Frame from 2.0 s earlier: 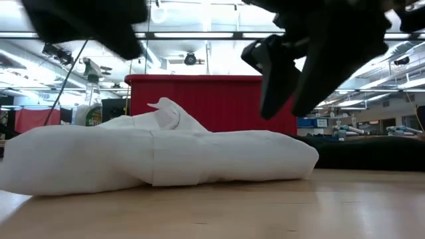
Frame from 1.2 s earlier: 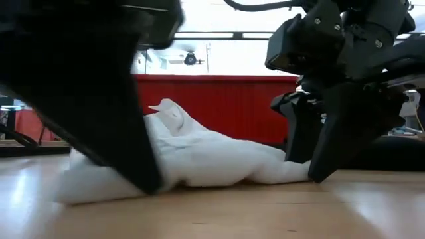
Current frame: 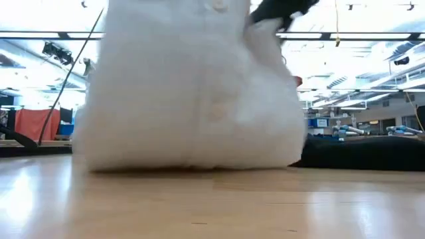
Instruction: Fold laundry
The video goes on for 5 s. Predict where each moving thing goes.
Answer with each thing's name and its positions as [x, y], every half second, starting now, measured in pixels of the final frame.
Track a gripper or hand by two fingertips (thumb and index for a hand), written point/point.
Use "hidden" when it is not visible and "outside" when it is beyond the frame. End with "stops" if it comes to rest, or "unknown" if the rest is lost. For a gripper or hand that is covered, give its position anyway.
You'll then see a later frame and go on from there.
white button-up shirt: [191, 83] [172, 123] [173, 138] [161, 140] [159, 141] [162, 139] [156, 139] [144, 139] [146, 139] [152, 137] [168, 131]
robot's left gripper: outside [133, 90]/[133, 90] [144, 124]/[145, 124] [143, 136]/[144, 136] [150, 134]/[151, 134] [149, 107]/[157, 105] [155, 116]/[165, 112] [150, 76]/[162, 60] [196, 20]/outside [164, 80]/[134, 62] [144, 164]/[94, 206]
robot's right gripper: [253, 24]/[253, 25] [217, 96]/[218, 97] [207, 121]/[207, 122] [210, 120]/[214, 121] [184, 123]/[188, 126] [196, 148]/[200, 150] [203, 155]/[206, 159] [227, 92]/[227, 101] [256, 60]/[257, 71] [310, 41]/[310, 51] [287, 50]/[291, 57]

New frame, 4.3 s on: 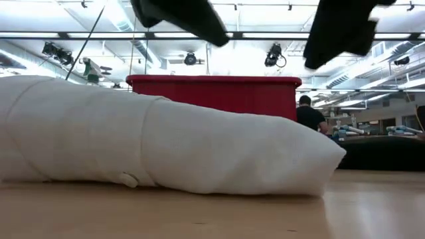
white button-up shirt: [146, 139] [162, 133] [178, 127] [194, 121] [198, 76] [198, 76] [214, 80] [278, 71] [343, 63] [367, 81] [366, 116]
robot's left gripper: [220, 40]/outside [150, 103]/[110, 108] [146, 214]/outside [185, 132]/[184, 133] [201, 10]/[201, 7] [201, 8]/[200, 5] [217, 13]/[216, 10] outside outside outside [328, 76]/[329, 73]
robot's right gripper: [303, 64]/[304, 72] [292, 40]/[294, 48] [308, 57]/[313, 65] [377, 37]/[383, 48] outside outside outside/[250, 4] outside outside outside [369, 84]/[371, 85]

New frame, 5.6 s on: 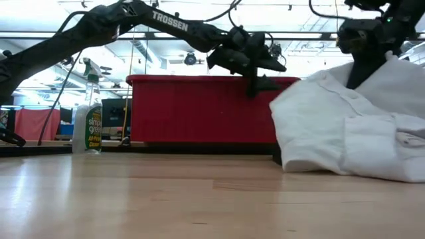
white button-up shirt: [359, 123] [350, 113] [349, 102] [346, 110] [340, 121] [335, 127] [334, 132] [333, 135] [336, 136] [341, 137] [345, 138]
black folded garment: [356, 152] hidden [349, 151] [349, 151] [349, 150] [347, 150] [347, 149] [347, 149] [347, 150] [349, 151] [350, 152]
robot's left gripper: [285, 83]/[288, 66] [290, 78]/[286, 56] [301, 63]/[295, 44] [294, 58]/[294, 55] [301, 106]/[302, 104] [283, 120]/[287, 115] [272, 100]/[278, 92] [305, 88]/[306, 81] [289, 131]/[294, 128] [308, 133]/[313, 126] [289, 108]/[295, 99]
robot's right gripper: [349, 93]/[350, 94] [338, 76]/[339, 77] [338, 58]/[339, 60] [342, 60]/[343, 62] [351, 101]/[354, 101] [339, 110]/[358, 109] [337, 93]/[356, 96] [310, 90]/[324, 97] [324, 135]/[337, 140] [305, 110]/[315, 114] [319, 140]/[331, 143]

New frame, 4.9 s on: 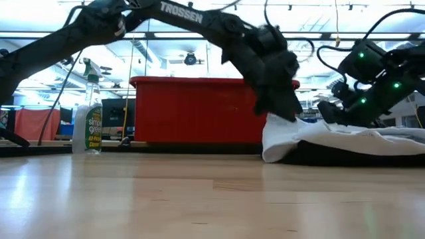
teal shorts: hidden hidden hidden hidden hidden hidden hidden [207, 40] [214, 13] [197, 9] [187, 40]
dark gray garment: hidden hidden hidden hidden hidden hidden hidden [234, 58] [240, 37] [223, 39] [219, 68]
human hand: outside outside outside outside outside [367, 61]/[374, 24] [348, 44]/[317, 12] outside outside outside outside
robot's left gripper: [297, 120]/[303, 112] [255, 57]/[260, 50] [210, 74]/[217, 70] [196, 106]/[203, 102] [195, 119]/[202, 116] [192, 121]/[198, 117] [187, 112]/[193, 109] [181, 60]/[187, 56] outside outside [119, 25]/[128, 17]
robot's right gripper: [321, 139]/[333, 142] [291, 89]/[299, 99] [275, 25]/[276, 41] [244, 43]/[252, 50] [227, 100]/[234, 102] [222, 126]/[233, 130] [222, 130]/[223, 131] [221, 46]/[221, 46] outside outside [180, 9]/[180, 11]

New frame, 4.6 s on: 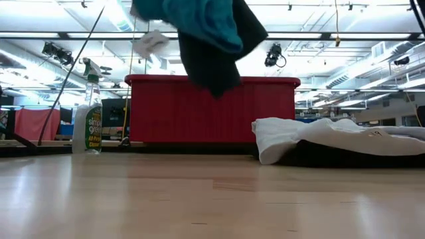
teal shorts: [193, 10] [185, 48] [178, 86] [173, 116] [173, 116] [171, 124] [168, 128] [166, 125] [168, 122] [174, 115] [180, 108]
dark gray garment: [218, 41] [219, 75] [220, 109] [220, 136] [220, 136] [220, 137] [219, 137] [216, 137] stops
robot's left gripper: outside [115, 29]/[123, 19] [112, 71]/[119, 57] [126, 69]/[120, 54] [115, 87]/[114, 74] [122, 85]/[124, 69] [120, 85]/[126, 68] [123, 75]/[128, 60] [134, 30]/[134, 19] [132, 34]/[134, 23] [134, 31]/[136, 20]
robot's right gripper: outside [178, 28]/[179, 30] [211, 91]/[224, 104] [182, 56]/[199, 72] [165, 18]/[164, 30] [155, 89]/[143, 87] [166, 94]/[169, 90] [156, 59]/[159, 62] [129, 111]/[133, 105] [128, 155]/[128, 147] [136, 92]/[137, 92]

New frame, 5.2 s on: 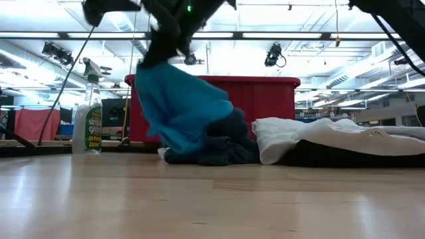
teal shorts: [182, 106] [204, 54] [222, 11] [216, 6] [205, 22] [194, 37] [189, 57] [190, 85] [192, 112] [175, 133] [147, 150]
robot's left gripper: [143, 11]/outside [150, 7]/outside [160, 8]/outside [184, 22]/outside outside outside [160, 9]/[161, 7] [139, 18]/[139, 13] outside outside outside
robot's right gripper: [145, 66]/[145, 67] outside outside outside outside outside outside outside outside [161, 94]/[165, 102] [190, 80]/[199, 92]

